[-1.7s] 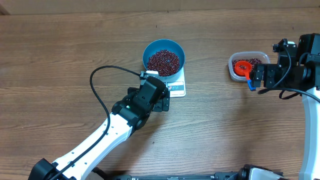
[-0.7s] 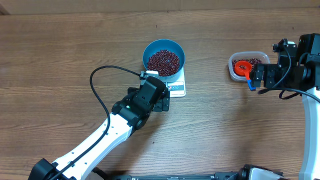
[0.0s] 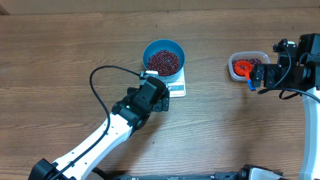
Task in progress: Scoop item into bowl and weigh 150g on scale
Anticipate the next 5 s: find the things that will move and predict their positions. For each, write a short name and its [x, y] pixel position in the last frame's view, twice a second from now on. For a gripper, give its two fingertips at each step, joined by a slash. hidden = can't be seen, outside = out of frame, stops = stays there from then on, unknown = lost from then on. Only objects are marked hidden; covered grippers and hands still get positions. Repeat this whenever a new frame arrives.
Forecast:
robot's left gripper: [139, 92]/[163, 94] [130, 88]/[155, 90] [102, 84]/[130, 91] [82, 96]/[113, 100] [93, 101]/[120, 106] [95, 103]/[121, 107] [92, 104]/[119, 107] stops

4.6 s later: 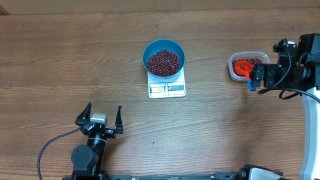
robot's right gripper: [252, 77]/[281, 78] [249, 83]/[278, 83] [237, 87]/[269, 79] [227, 92]/[257, 81] [224, 101]/[253, 91] [229, 102]/[257, 98] [235, 100]/[263, 100] [232, 100]/[260, 99] [229, 102]/[257, 98] stops

